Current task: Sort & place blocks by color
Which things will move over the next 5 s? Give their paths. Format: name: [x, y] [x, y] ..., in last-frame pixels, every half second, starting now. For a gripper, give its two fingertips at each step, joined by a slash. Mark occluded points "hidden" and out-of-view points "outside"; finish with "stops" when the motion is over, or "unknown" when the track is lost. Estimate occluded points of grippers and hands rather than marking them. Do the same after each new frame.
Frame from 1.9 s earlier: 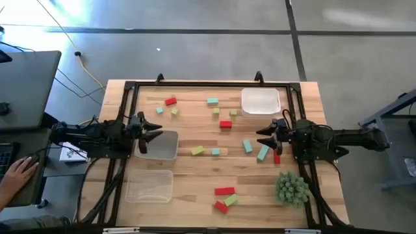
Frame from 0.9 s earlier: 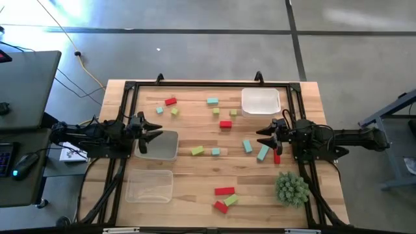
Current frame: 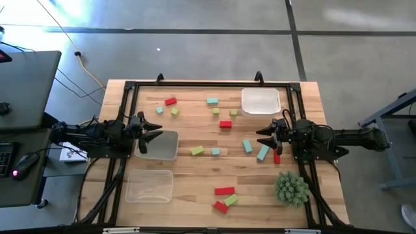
robot's right gripper: [256, 140]/[256, 133] [256, 140]/[256, 133] [256, 140]/[256, 133] [256, 139]/[256, 132] [256, 133]/[257, 127] [259, 126]/[258, 121] [265, 116]/[263, 112] [267, 114]/[269, 114] [261, 132]/[267, 134] [260, 146]/[269, 148] [273, 153]/[283, 155]

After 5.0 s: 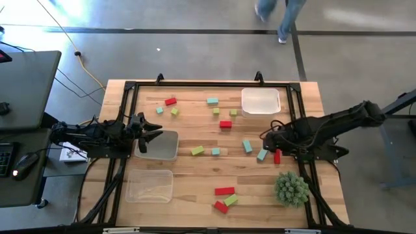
red rectangular block: [277, 155] [277, 155] [277, 155] [277, 155] [278, 155] [270, 145] [265, 121] [263, 96] [262, 91] [261, 91] [259, 99]
robot's left gripper: [163, 128]/[163, 132] [163, 128]/[163, 132] [163, 128]/[163, 132] [163, 128]/[163, 132] [162, 127]/[163, 131] [162, 125]/[163, 129] [162, 124]/[162, 129] [160, 119]/[161, 122] stops
robot's right gripper: [273, 153]/[283, 155] [275, 154]/[285, 156] [273, 156]/[282, 158] [275, 158]/[283, 159] [277, 158]/[280, 159] [264, 147]/[267, 148] [258, 121]/[260, 122] [260, 98]/[263, 98] [263, 90]/[266, 89] [258, 100]/[260, 99] [257, 106]/[260, 106]

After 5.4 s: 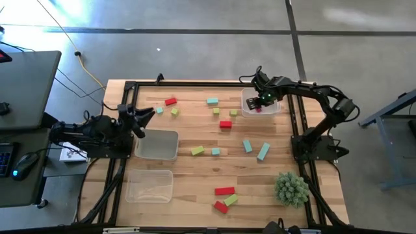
robot's left gripper: [154, 108]/[155, 111] [149, 97]/[152, 101] [165, 97]/[168, 101] [164, 92]/[168, 97] [156, 92]/[161, 96] [157, 102]/[161, 106] [154, 106]/[158, 111] [156, 107]/[159, 112] [156, 108]/[159, 115] stops
robot's right gripper: [256, 107]/[261, 105] [251, 98]/[256, 96] [245, 80]/[251, 78] [244, 78]/[250, 76] [244, 80]/[250, 77] [244, 80]/[250, 77] [244, 80]/[250, 77] [244, 80]/[250, 77] [244, 80]/[250, 77] [242, 82]/[248, 79] [240, 84]/[246, 81]

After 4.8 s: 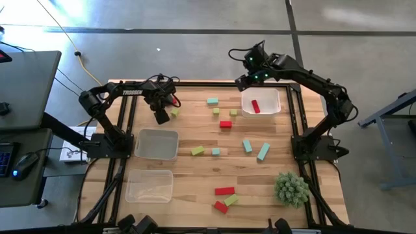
robot's left gripper: [158, 110]/[159, 114] [158, 110]/[159, 114] [155, 113]/[156, 116] [155, 123]/[157, 126] [152, 141]/[152, 145] [153, 144]/[153, 148] [155, 141]/[155, 148] [157, 140]/[156, 148] [160, 136]/[160, 145] [158, 138]/[161, 146] [156, 148]/[159, 155]
robot's right gripper: [241, 83]/[246, 80] [239, 85]/[245, 82] [239, 86]/[244, 83] [238, 87]/[244, 84] [235, 91]/[241, 88] [232, 97]/[237, 94] [229, 111]/[234, 107] [226, 135]/[230, 130] [229, 160]/[231, 153] [235, 181]/[233, 169] [237, 200]/[232, 189]

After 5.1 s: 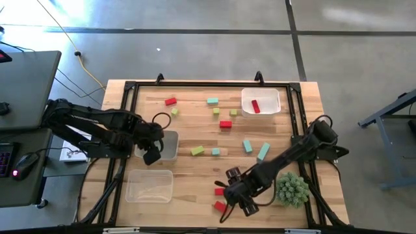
green rectangular block: hidden hidden hidden hidden hidden hidden hidden hidden [201, 124] [202, 112] [201, 112]
robot's left gripper: [155, 149]/[158, 156] [156, 147]/[159, 155] [156, 147]/[159, 154] [156, 147]/[159, 154] [156, 147]/[159, 154] [156, 147]/[160, 154] [168, 145]/[173, 151] [185, 124]/[189, 128] [190, 112]/[194, 116] [197, 113]/[201, 117] [199, 112]/[203, 115]
robot's right gripper: [237, 202]/[232, 191] [235, 205]/[230, 194] [234, 206]/[230, 196] [236, 205]/[232, 195] [234, 199]/[233, 195] [231, 191]/[230, 187] [219, 170]/[219, 165] [212, 144]/[213, 139] [201, 125]/[202, 121] [202, 116]/[204, 112] [202, 116]/[204, 112]

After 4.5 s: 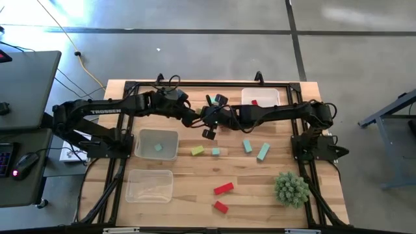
green rectangular block: [202, 112] [201, 112] [200, 112] [198, 120] [180, 135] [171, 152] [162, 169] [153, 187] [153, 187] hidden hidden
robot's left gripper: [197, 113]/[201, 117] [199, 112]/[203, 115] [201, 113]/[201, 113] [196, 120]/[197, 121] [177, 136]/[178, 137] [155, 155]/[155, 156] [145, 173]/[144, 175] [145, 183]/[145, 188] [150, 189]/[151, 194] [163, 192]/[163, 197] [172, 183]/[172, 188]
robot's right gripper: [202, 116]/[204, 112] [202, 116]/[204, 112] [202, 116]/[204, 112] [201, 125]/[203, 118] [205, 133]/[208, 126] [204, 137]/[207, 131] [205, 156]/[207, 149] [209, 170]/[211, 163] [220, 184]/[219, 176] [226, 191]/[223, 181] [229, 192]/[225, 182]

